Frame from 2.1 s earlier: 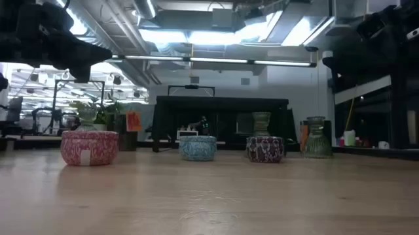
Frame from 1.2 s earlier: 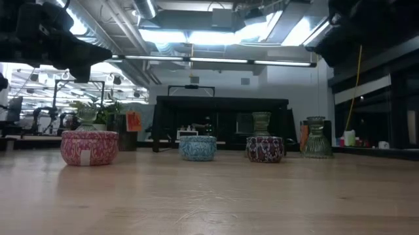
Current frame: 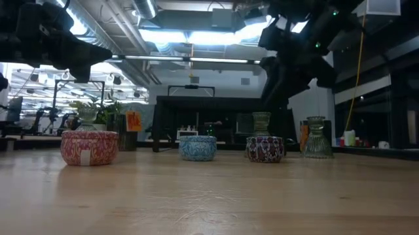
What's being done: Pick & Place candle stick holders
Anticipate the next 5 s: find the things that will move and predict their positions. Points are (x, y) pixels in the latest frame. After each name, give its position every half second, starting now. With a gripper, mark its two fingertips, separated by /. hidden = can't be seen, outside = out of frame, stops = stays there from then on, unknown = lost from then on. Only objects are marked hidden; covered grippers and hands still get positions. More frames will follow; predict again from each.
ribbed glass candlestick holder: (261, 135) (261, 135) (261, 135) (262, 135) (265, 133) (276, 125) (289, 122) (288, 102) (273, 58) (265, 49) (262, 64)
robot's right gripper: (267, 111)/(262, 108) (267, 120)/(263, 116) (263, 129)/(260, 125) (265, 129)/(264, 127) (268, 123)/(267, 122) (281, 110)/(280, 110) (295, 105)/(294, 106) (296, 88)/(295, 89) (286, 33)/(285, 35) (274, 20)/(274, 20) (269, 46)/(269, 45)

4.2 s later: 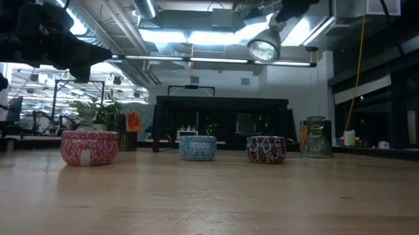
ribbed glass candlestick holder: (267, 40) (264, 55) (261, 70) (258, 86) (258, 88) stops
robot's right gripper: (278, 22)/(277, 23) (272, 25)/(272, 25) (270, 59)/(270, 59) (261, 75)/(261, 75) (261, 84)/(261, 84) (260, 84)/(259, 83) (258, 83)/(257, 82) (257, 52)/(256, 52) (281, 20)/(278, 24) (315, 21)/(311, 26) (327, 72)/(325, 73)

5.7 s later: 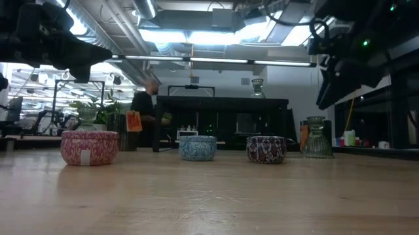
ribbed glass candlestick holder: (317, 138) (317, 138) (319, 138) (319, 138) (324, 129) (326, 102) (325, 75) (309, 56) (284, 55) (272, 65) (263, 73)
robot's right gripper: (322, 113)/(320, 108) (317, 119)/(316, 115) (320, 130)/(319, 127) (320, 129)/(319, 128) (327, 118)/(326, 117) (332, 90)/(331, 90) (329, 60)/(328, 60) (316, 41)/(315, 41) (290, 43)/(289, 43) (278, 57)/(278, 57) (269, 62)/(269, 62)

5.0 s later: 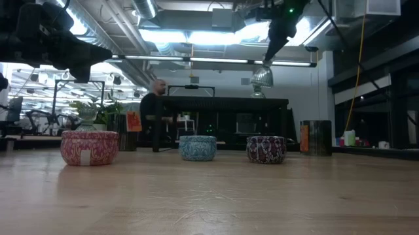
ribbed glass candlestick holder: (263, 73) (263, 85) (264, 87) (265, 87) (263, 87) stops
robot's left gripper: (111, 55)/(111, 55) (111, 55)/(111, 55) (111, 55)/(111, 55) (111, 55)/(111, 55) (111, 55)/(111, 55) (111, 55)/(111, 55) (111, 55)/(111, 55) (111, 55)/(111, 55) (112, 55)/(112, 55) (106, 44)/(105, 43) (108, 68)/(108, 67)
robot's right gripper: (269, 62)/(269, 62) (267, 79)/(267, 79) (266, 80)/(266, 80) (266, 80)/(266, 80) (264, 80)/(263, 80) (253, 57)/(253, 58) (242, 37)/(241, 41) (242, 39)/(240, 44) (214, 49)/(213, 54) (198, 37)/(198, 43) (197, 35)/(197, 41)

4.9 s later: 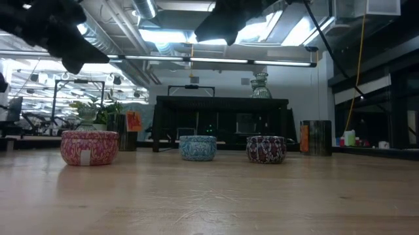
ribbed glass candlestick holder: (86, 132) (86, 132) (83, 131) (89, 131) (113, 131) (141, 132) (153, 132) (153, 132) (153, 132) (153, 132) (158, 132)
robot's left gripper: (109, 62)/(109, 62) (87, 91)/(87, 91) (89, 106)/(89, 106) (87, 118)/(87, 118) (116, 113)/(116, 113) (152, 112)/(152, 112) (164, 83)/(164, 83) (143, 39)/(143, 39) (129, 66)/(129, 66) (123, 125)/(123, 125) (135, 143)/(135, 143)
robot's right gripper: (197, 36)/(197, 42) (197, 35)/(197, 41) (201, 41)/(201, 46) (223, 59)/(220, 63) (230, 65)/(226, 69) (229, 70)/(225, 74) (214, 58)/(211, 61) (193, 50)/(192, 53) (176, 76)/(175, 77) (177, 82)/(176, 82) (180, 85)/(179, 85)

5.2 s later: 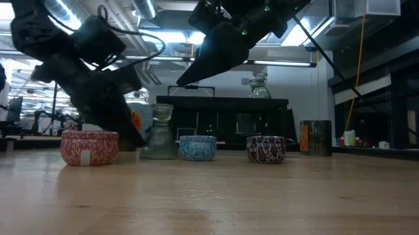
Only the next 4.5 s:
ribbed glass candlestick holder: (160, 132) (187, 133) (187, 133) (189, 133) (198, 133) (200, 130) (201, 123) (215, 93) (246, 66) (257, 62)
blue patterned tin: (198, 148) (222, 149) (222, 149) (223, 149) (227, 149) (231, 150) stops
robot's left gripper: (143, 144)/(143, 144) (175, 129)/(175, 129) (160, 81)/(160, 81) (134, 53)/(134, 53) (131, 49)/(131, 49) stops
robot's right gripper: (180, 85)/(179, 86) (189, 94)/(187, 95) (189, 101)/(187, 101) (191, 118)/(190, 117) (202, 116)/(201, 115) (204, 112)/(204, 111) (200, 101)/(200, 101) (219, 71)/(218, 72) (249, 39)/(248, 40) (263, 52)/(263, 52)

